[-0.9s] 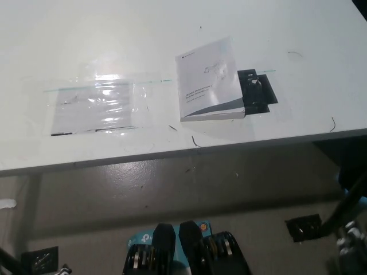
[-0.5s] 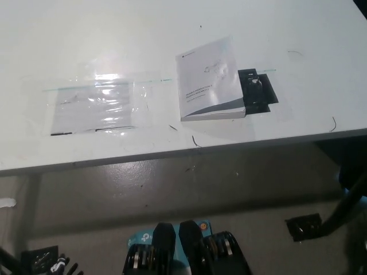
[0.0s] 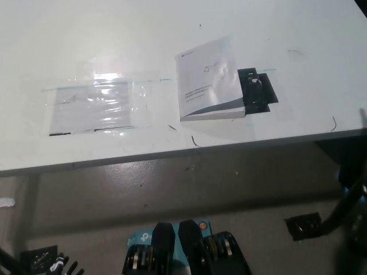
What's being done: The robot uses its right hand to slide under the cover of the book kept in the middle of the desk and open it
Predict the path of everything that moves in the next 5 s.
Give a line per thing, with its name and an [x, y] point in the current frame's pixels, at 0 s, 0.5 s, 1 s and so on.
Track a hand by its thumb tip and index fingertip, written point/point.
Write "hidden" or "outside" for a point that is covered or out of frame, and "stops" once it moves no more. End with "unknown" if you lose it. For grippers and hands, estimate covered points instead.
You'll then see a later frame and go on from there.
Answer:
white paperback book: [210, 82] [210, 82] [210, 82] [210, 82] [210, 81] [209, 79] [203, 78] [188, 82] [182, 85] [182, 82] [183, 81]
right black robot hand: outside [299, 53]/[320, 62] [274, 58]/[296, 66] [251, 66]/[274, 72] [232, 74]/[254, 78] [211, 69]/[236, 70] [174, 77]/[205, 65] [153, 97]/[184, 70] [152, 106]/[182, 75] [172, 91]/[203, 69] [265, 90]/[291, 79]
left black robot hand: [61, 254]/[67, 258] [59, 253]/[65, 256] [59, 253]/[67, 256] [61, 253]/[69, 256] [64, 252]/[73, 255] [66, 252]/[74, 255] [71, 251]/[79, 254] [74, 247]/[82, 250] [75, 245]/[82, 248] [75, 248]/[83, 250] [74, 251]/[81, 255]

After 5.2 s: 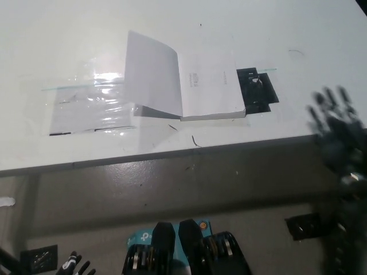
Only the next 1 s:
right black robot hand: [317, 95]/[341, 88] outside [360, 217]/[353, 219]
left black robot hand: [74, 253]/[80, 256] [71, 259]/[77, 263] [71, 257]/[77, 261]

